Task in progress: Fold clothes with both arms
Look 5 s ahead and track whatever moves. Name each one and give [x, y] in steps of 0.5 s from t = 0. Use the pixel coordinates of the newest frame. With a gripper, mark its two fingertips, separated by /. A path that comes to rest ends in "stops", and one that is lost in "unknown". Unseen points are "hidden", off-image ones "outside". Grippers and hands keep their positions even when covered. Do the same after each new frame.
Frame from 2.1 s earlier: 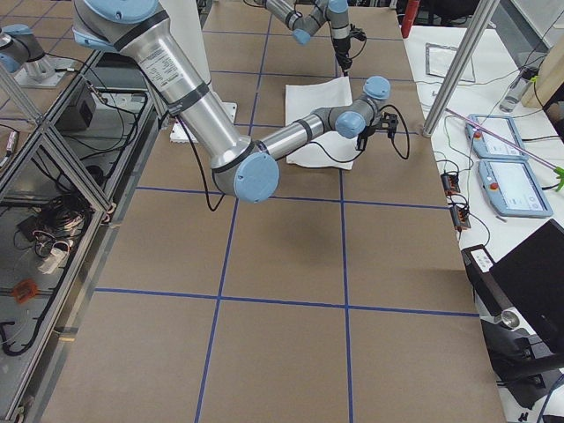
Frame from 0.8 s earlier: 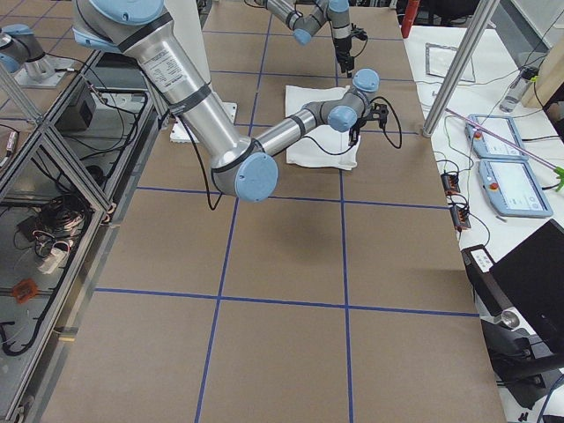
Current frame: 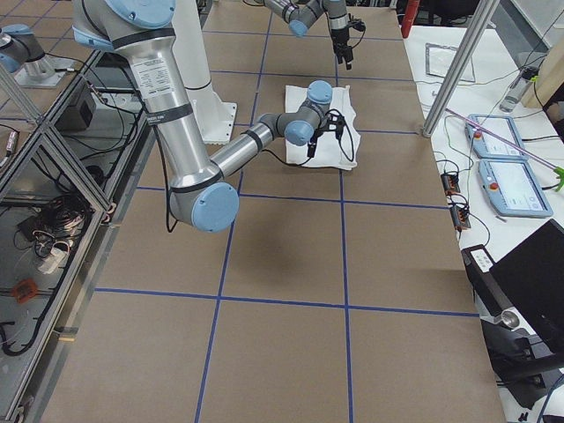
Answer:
white cloth: [322, 126] [322, 126] [321, 126] [320, 127] [307, 136] [289, 148] [272, 159] [265, 161] stops
robot's left gripper: [340, 64]/[348, 70] [340, 63]/[348, 69] [341, 63]/[349, 68] [341, 63]/[349, 68] [341, 63]/[349, 68] [341, 62]/[349, 67] [336, 67]/[344, 72] [329, 72]/[336, 77] [287, 91]/[294, 97] [265, 105]/[272, 114] [267, 109]/[272, 116]
robot's right gripper: [313, 137]/[311, 156] [296, 148]/[294, 166] [289, 151]/[289, 164] [288, 159]/[287, 161] [279, 166]/[279, 166] [245, 173]/[245, 173] [202, 168]/[202, 168] [209, 152]/[207, 162] [259, 123]/[255, 144] [277, 118]/[272, 139] [278, 118]/[273, 140]

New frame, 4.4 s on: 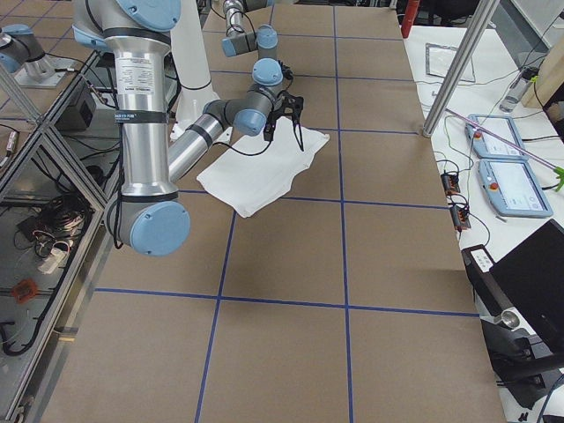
white cloth: [264, 161] [264, 161] [264, 161] [275, 152] [298, 135] [308, 132] [317, 132] [325, 132] stops
robot's left gripper: [265, 104]/[272, 113] [266, 108]/[272, 116] [269, 112]/[271, 115] [288, 106]/[288, 107] [323, 93]/[323, 94] [353, 97]/[353, 98] [369, 105]/[369, 105] [374, 104]/[375, 105] [376, 96]/[380, 102] [355, 78]/[360, 85] [333, 57]/[336, 62]
robot's right gripper: [276, 118]/[271, 139] [278, 118]/[273, 139] [279, 119]/[274, 140] [281, 120]/[275, 142] [284, 120]/[278, 141] [286, 119]/[280, 141] [287, 120]/[281, 142] [289, 120]/[283, 142] [294, 126]/[288, 147] [288, 131]/[286, 149] [285, 123]/[285, 137]

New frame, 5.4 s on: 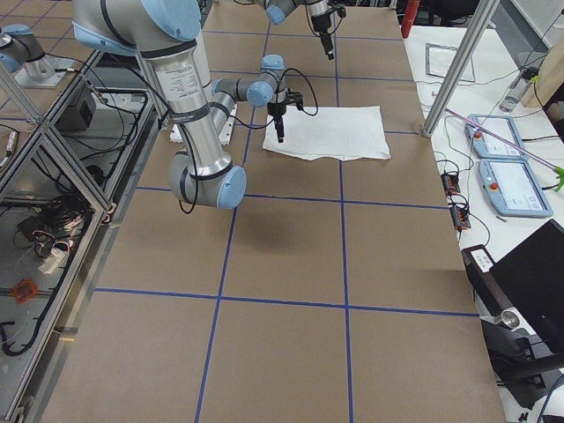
robot's left gripper: [328, 55]/[331, 60] [327, 57]/[330, 62] [325, 61]/[328, 66] [325, 61]/[328, 67] [324, 63]/[327, 68] [322, 65]/[325, 71] stops
robot's right gripper: [278, 129]/[281, 142] [274, 133]/[278, 145] [273, 137]/[276, 149] [272, 141]/[276, 152] [273, 144]/[277, 155] [273, 154]/[277, 165] [278, 158]/[283, 170] [299, 142]/[305, 153] [309, 143]/[315, 154] [308, 144]/[314, 156] [306, 148]/[312, 159]

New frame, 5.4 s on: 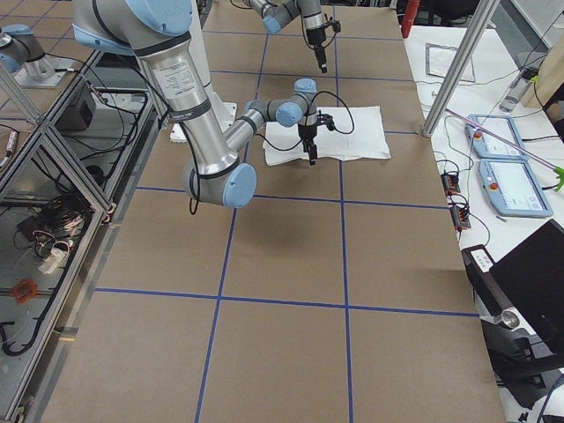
robot's left gripper: [321, 69]/[324, 73] [322, 69]/[324, 73] [317, 70]/[320, 74] [287, 87]/[292, 93] [273, 98]/[278, 106] [272, 103]/[277, 111] [273, 107]/[276, 113] [275, 109]/[275, 110] [276, 105]/[276, 105] stops
robot's right gripper: [306, 153]/[312, 164] [308, 165]/[316, 177] [307, 149]/[313, 164] [300, 135]/[302, 151] [292, 134]/[293, 151] [291, 135]/[292, 152] [291, 135]/[292, 152] [291, 134]/[293, 151] [287, 129]/[284, 146] [280, 132]/[270, 146] [274, 141]/[262, 152]

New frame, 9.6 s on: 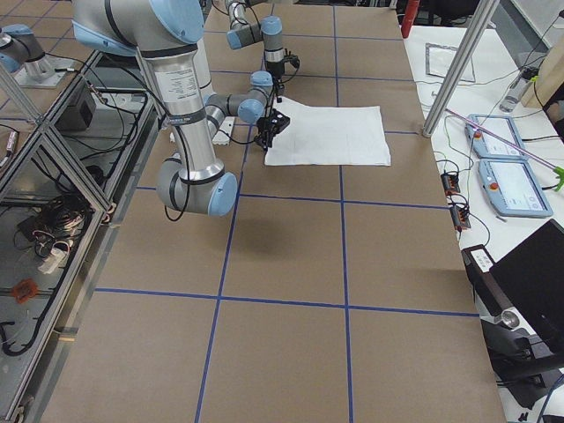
white cloth: [326, 135] [326, 135] [326, 135] [326, 135] [326, 135] [326, 135] [324, 133] [310, 130] [288, 124] [296, 122] [303, 121]
robot's left gripper: [279, 102]/[279, 103] [279, 102]/[279, 102] [279, 102]/[279, 102] [279, 102]/[280, 102] [280, 102]/[280, 102] [280, 102]/[280, 102] [279, 99]/[279, 100] [259, 88]/[259, 89] [243, 80]/[243, 81] [266, 71]/[267, 71] [299, 68]/[300, 68]
robot's right gripper: [270, 148]/[266, 151] [274, 142]/[263, 152] [274, 144]/[262, 154] [273, 145]/[263, 155] [271, 148]/[265, 153] [269, 147]/[268, 147] [269, 140]/[269, 140] [255, 128]/[255, 129] [245, 117]/[244, 118] [265, 112]/[265, 113] [295, 108]/[294, 108]

